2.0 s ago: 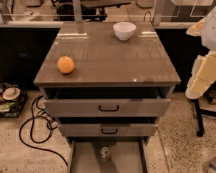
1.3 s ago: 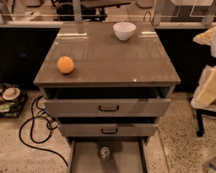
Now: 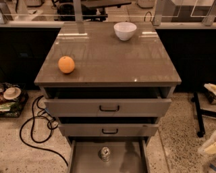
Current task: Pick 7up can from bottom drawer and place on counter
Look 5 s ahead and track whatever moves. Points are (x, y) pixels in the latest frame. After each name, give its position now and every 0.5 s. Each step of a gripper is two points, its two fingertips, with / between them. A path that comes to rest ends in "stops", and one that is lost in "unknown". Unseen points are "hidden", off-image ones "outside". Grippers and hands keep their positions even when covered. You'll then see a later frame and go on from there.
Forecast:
robot gripper: (205, 85)/(200, 151) (198, 99)/(194, 160) (195, 105)/(191, 163) (192, 111)/(187, 166) (185, 126)/(183, 172) (178, 137)/(175, 172) (170, 144)/(166, 172) (167, 144)/(163, 172) (161, 144)/(156, 172) (149, 147)/(144, 172) (138, 148)/(132, 172)

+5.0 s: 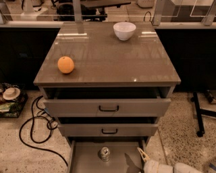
robot gripper: (138, 148)/(132, 172) (133, 147)/(126, 172) (128, 147)/(121, 172) (123, 145)/(115, 172) (118, 142)/(110, 171) (117, 140)/(109, 169) (113, 140)/(105, 169) (111, 141)/(103, 169) (109, 142)/(101, 170) (107, 145)/(100, 164) (105, 148)/(100, 159)

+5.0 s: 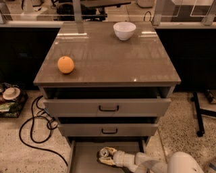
silver 7up can: (104, 155) (104, 156) (104, 156) (104, 155) (106, 154) (108, 154) (110, 153) (111, 153) (112, 154) (115, 154) (119, 154)
robot gripper: (105, 148)/(100, 159) (104, 148)/(99, 159) (104, 148)/(99, 159) (104, 148)/(99, 158) (106, 146)/(101, 158) (109, 145)/(103, 158) (110, 143)/(105, 157) (111, 143)/(105, 157) (112, 144)/(106, 158) (116, 145)/(108, 159) (121, 145)/(112, 158)

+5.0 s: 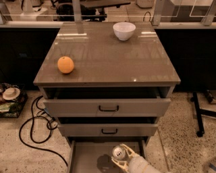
silver 7up can: (119, 154) (124, 153) (128, 154) (130, 145) (136, 133) (144, 128) (153, 122) (154, 119) (156, 116) (165, 101) (173, 84)
robot gripper: (121, 145)/(112, 158) (126, 144)/(116, 157) (131, 144)/(120, 157) (133, 136)/(121, 148) (140, 125)/(126, 135) (150, 119)/(134, 128) (160, 112)/(142, 122) (161, 109)/(144, 118) (163, 106)/(146, 114) (174, 90)/(155, 97) (181, 74)/(162, 80)

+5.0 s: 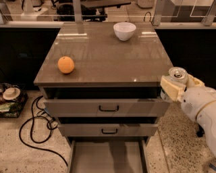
silver 7up can: (173, 84) (174, 68) (170, 60) (162, 57) (155, 54) (146, 48) (142, 44) (139, 45) (137, 46) (135, 46) (134, 46)
robot gripper: (181, 74)/(162, 80) (180, 58)/(164, 63) (174, 51)/(160, 55) (166, 48)/(153, 53) (157, 45)/(146, 50) (148, 40)/(138, 45) (144, 36)/(134, 41) (141, 36)/(132, 41) (138, 37)/(129, 43) (136, 38)/(128, 44) (135, 38)/(126, 44)

